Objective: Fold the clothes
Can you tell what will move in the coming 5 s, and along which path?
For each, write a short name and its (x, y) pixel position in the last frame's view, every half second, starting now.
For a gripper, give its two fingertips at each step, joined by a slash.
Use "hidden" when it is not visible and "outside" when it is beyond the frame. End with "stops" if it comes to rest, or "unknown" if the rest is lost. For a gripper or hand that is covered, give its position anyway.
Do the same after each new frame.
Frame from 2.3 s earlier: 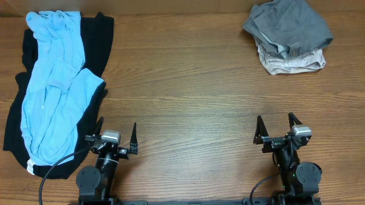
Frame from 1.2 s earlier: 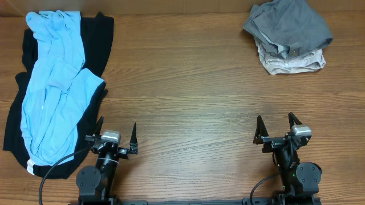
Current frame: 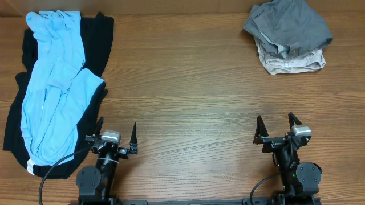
robot's left gripper: (103, 118)/(134, 124) (103, 118)/(134, 123) (103, 118)/(134, 123) (103, 117)/(134, 122) (103, 118)/(133, 122) (103, 104)/(134, 107) (106, 85)/(135, 87) (91, 92)/(119, 87) (53, 118)/(74, 104) (57, 129)/(73, 119) (66, 131)/(75, 126)
robot's right gripper: (259, 117)/(289, 114) (259, 117)/(289, 114) (261, 116)/(291, 114) (257, 117)/(286, 113) (261, 113)/(294, 107) (256, 97)/(286, 92) (246, 83)/(273, 80) (237, 85)/(260, 81) (233, 89)/(254, 88) stops

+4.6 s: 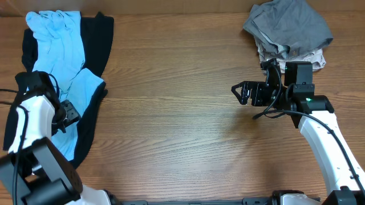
light blue T-shirt: (56, 91) (56, 91) (56, 88) (59, 78) (61, 75) (64, 75) stops
robot's left gripper: (59, 130)/(74, 120) (70, 128)/(71, 128) (63, 111)/(63, 111) (65, 84)/(65, 84) (64, 84)/(65, 84) (65, 66)/(65, 65) (75, 55)/(85, 53) (90, 84)/(99, 82) (102, 115)/(111, 113) (94, 121)/(102, 118) (97, 114)/(98, 114)
robot's right gripper: (233, 89)/(254, 90) (233, 89)/(254, 89) (234, 88)/(253, 88) (232, 92)/(249, 92) (232, 92)/(248, 93) (233, 90)/(248, 90) (232, 85)/(248, 84) (219, 87)/(241, 86) (223, 84)/(245, 84) stops

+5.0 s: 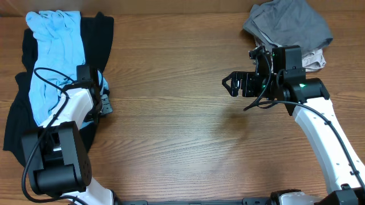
light blue T-shirt: (64, 75) (62, 71) (66, 73) (67, 74) (67, 74) (67, 74) (67, 74) (67, 74) (69, 66) (120, 66) (170, 66)
robot's left gripper: (97, 114)/(98, 114) (94, 109)/(94, 109) (89, 88)/(90, 88) (86, 91)/(97, 89) (72, 113)/(81, 107) (62, 113)/(72, 106) (49, 123)/(67, 109) (62, 118)/(63, 117) (59, 84)/(59, 84) outside outside
robot's right gripper: (224, 82)/(247, 82) (224, 82)/(247, 82) (224, 82)/(247, 82) (224, 82)/(247, 82) (224, 83)/(247, 83) (225, 83)/(248, 83) (225, 83)/(248, 83) (225, 84)/(248, 84) (225, 84)/(246, 85) (237, 73)/(262, 70) (273, 81)/(302, 83)

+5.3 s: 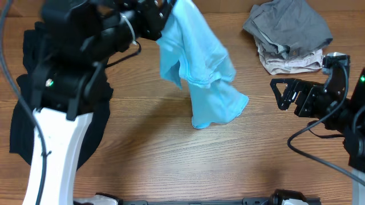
light blue T-shirt: (201, 66) (195, 80) (189, 94) (188, 97) stops
robot's left gripper: outside (163, 52)/(163, 52) (120, 37)/(133, 36) (126, 63)/(152, 67) (142, 91)/(163, 99) (152, 98)/(168, 108) (151, 95)/(161, 101) (156, 92)/(158, 93) (154, 90)/(159, 93) (155, 83)/(162, 86) (153, 80)/(165, 86)
robot's right gripper: (272, 82)/(300, 86) (263, 78)/(288, 85) (258, 77)/(282, 84) (258, 77)/(282, 85) (258, 77)/(282, 83) stops

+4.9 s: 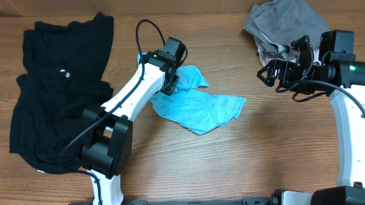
light blue T-shirt: (188, 97) (187, 96) (184, 96) (184, 92) (183, 91) (183, 90) (183, 90) (184, 87) (189, 76) (195, 82) (198, 88)
robot's left gripper: (152, 80)/(165, 86) (158, 82)/(158, 83) (152, 48)/(152, 48) (151, 26)/(151, 26) (154, 29)/(155, 29) (151, 28)/(151, 28) (150, 30)/(151, 30) (148, 36)/(148, 36) (150, 29)/(151, 29) (143, 45)/(143, 45) (159, 47)/(160, 47)
robot's right gripper: (258, 75)/(282, 81) (258, 75)/(282, 81) (258, 76)/(281, 83) (227, 76)/(250, 74) (187, 62)/(208, 56) (175, 70)/(196, 66) (168, 67)/(186, 62) (196, 55)/(196, 55) (256, 30)/(257, 30) (273, 63)/(273, 63) (274, 62)/(274, 62)

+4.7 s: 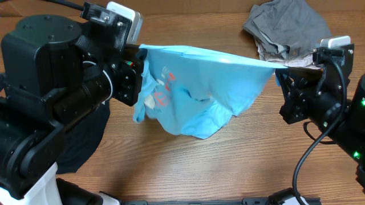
light blue T-shirt: (200, 87) (196, 89) (212, 97) (216, 101) (214, 101) (214, 101) (211, 97) (204, 56) (187, 64) (183, 75) (190, 64)
robot's left gripper: (144, 52)/(144, 53) (172, 42)/(172, 42) (171, 35)/(185, 41) (156, 56)/(176, 66) (182, 84)/(192, 98) (183, 95)/(188, 102) (168, 67)/(169, 67) (128, 4)/(129, 4) outside (19, 9)/(19, 9) outside
robot's right gripper: (279, 70)/(279, 70) (276, 51)/(276, 51) (294, 51)/(294, 51) (297, 54)/(297, 54) (296, 55)/(297, 55) (296, 55)/(297, 55) (296, 54)/(297, 54) (312, 32)/(313, 32) (364, 17)/(364, 17) outside outside

